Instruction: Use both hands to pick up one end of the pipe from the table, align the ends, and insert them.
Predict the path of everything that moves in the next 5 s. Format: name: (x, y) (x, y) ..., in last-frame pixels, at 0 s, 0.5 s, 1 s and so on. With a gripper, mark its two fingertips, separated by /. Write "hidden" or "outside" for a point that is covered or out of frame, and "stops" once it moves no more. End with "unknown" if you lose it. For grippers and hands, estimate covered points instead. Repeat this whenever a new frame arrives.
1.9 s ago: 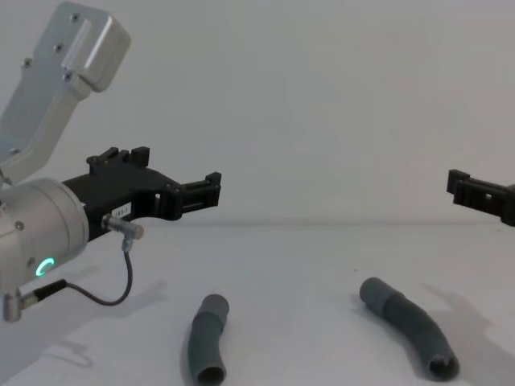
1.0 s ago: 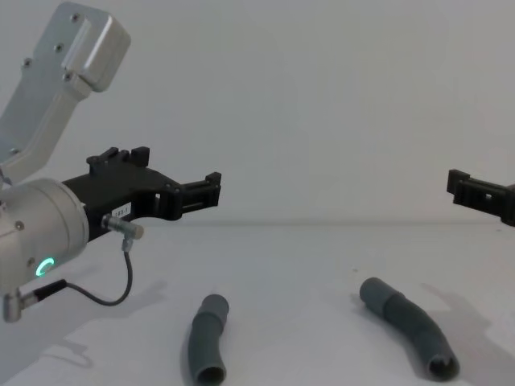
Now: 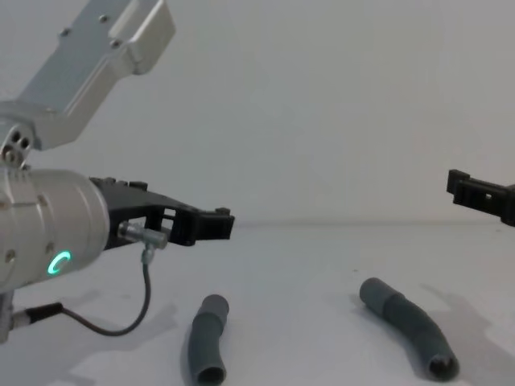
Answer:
gray hose with white connector: (207, 335) (207, 335) (207, 335) (207, 335) (207, 335) (207, 335) (207, 335) (210, 336) (212, 334) (204, 316) (190, 267)
robot's left gripper: (145, 188)/(222, 216) (141, 235)/(224, 262) (138, 277)/(223, 301) (145, 297)/(229, 314) (155, 306)/(237, 321) (165, 307)/(246, 323) (179, 315)/(259, 332) (191, 323)/(252, 336) (204, 325)/(231, 331) (195, 306)/(222, 313) (183, 245)/(208, 255)

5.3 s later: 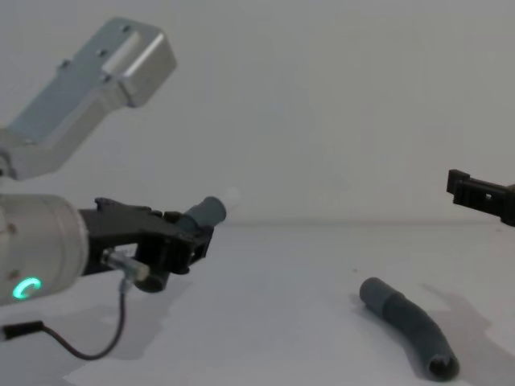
gray hose with white connector: (182, 237) (170, 220) (151, 225) (132, 230) (101, 224) (98, 217) (95, 211) (93, 206) stops
robot's left gripper: (181, 222)/(204, 233) (178, 206)/(198, 220) (169, 208)/(183, 225) (149, 221)/(152, 239) (127, 217)/(122, 233) (121, 205)/(115, 219) (121, 201)/(115, 215) stops
robot's right gripper: (450, 177)/outside (450, 177)/outside (450, 177)/outside (450, 177)/outside (450, 177)/outside (450, 177)/outside (445, 171)/outside (424, 189)/(492, 170) (418, 230)/(489, 214) (400, 263)/(471, 245) (386, 286)/(455, 262)

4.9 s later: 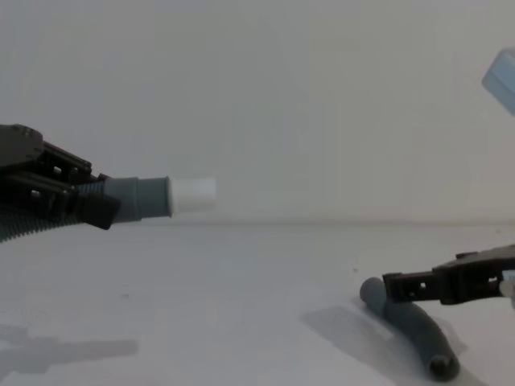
gray hose with open socket: (412, 324) (412, 324) (412, 324) (412, 324) (412, 324) (414, 324) (415, 310) (412, 274) (405, 225) (400, 188) (405, 161)
robot's right gripper: (387, 282)/(456, 259) (385, 300)/(453, 277) (378, 311)/(446, 289) (377, 320)/(444, 298) (381, 326)/(440, 305) (400, 323)/(427, 314) (406, 316)/(419, 311) (403, 275)/(416, 269) (397, 224)/(408, 216) (393, 187)/(401, 176) (405, 164)/(409, 149)

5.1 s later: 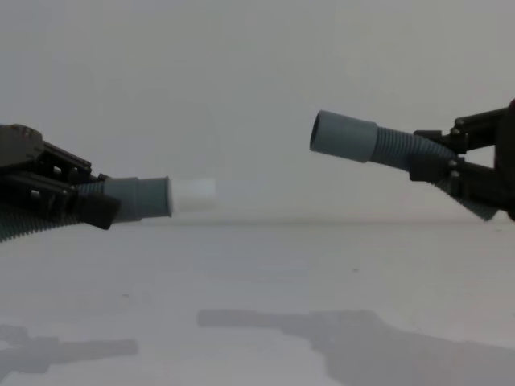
gray hose with white connector: (93, 205) (94, 204) (99, 200) (105, 198) stops
gray hose with open socket: (406, 155) (422, 138) (431, 131) (426, 138) (414, 161) (401, 184) (386, 191) (376, 192) (370, 192) (360, 189) (346, 186)
robot's left gripper: (122, 199)/(116, 213) (122, 198)/(116, 212) (129, 193)/(122, 208) (134, 192)/(126, 207) stops
robot's right gripper: (409, 160)/(412, 145) (434, 144)/(432, 125) (457, 138)/(448, 115) (451, 142)/(440, 119) (427, 168)/(420, 146) (412, 189)/(407, 169) (391, 196)/(387, 177) (380, 194)/(377, 175) (372, 194)/(370, 175) (371, 196)/(368, 176) (349, 189)/(348, 170)

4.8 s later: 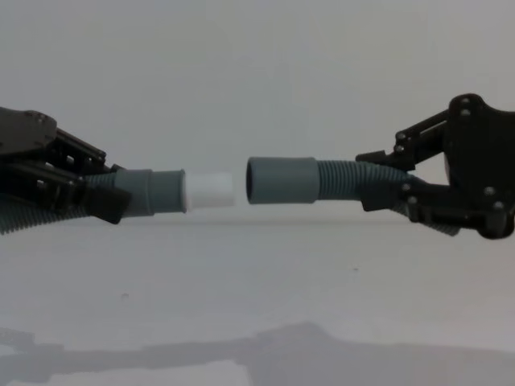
gray hose with open socket: (352, 185) (339, 188) (337, 199) (335, 210) (329, 220) (326, 225) (328, 227) (327, 224) (315, 216) (303, 207) (296, 202)
robot's right gripper: (358, 191)/(357, 172) (343, 194)/(341, 174) (341, 204)/(339, 184) (339, 216)/(337, 196) (333, 225)/(330, 205) (328, 232)/(324, 211) (334, 234)/(331, 215) (334, 231)/(331, 212) (314, 217)/(312, 198) (299, 210)/(298, 190) (293, 206)/(292, 187)

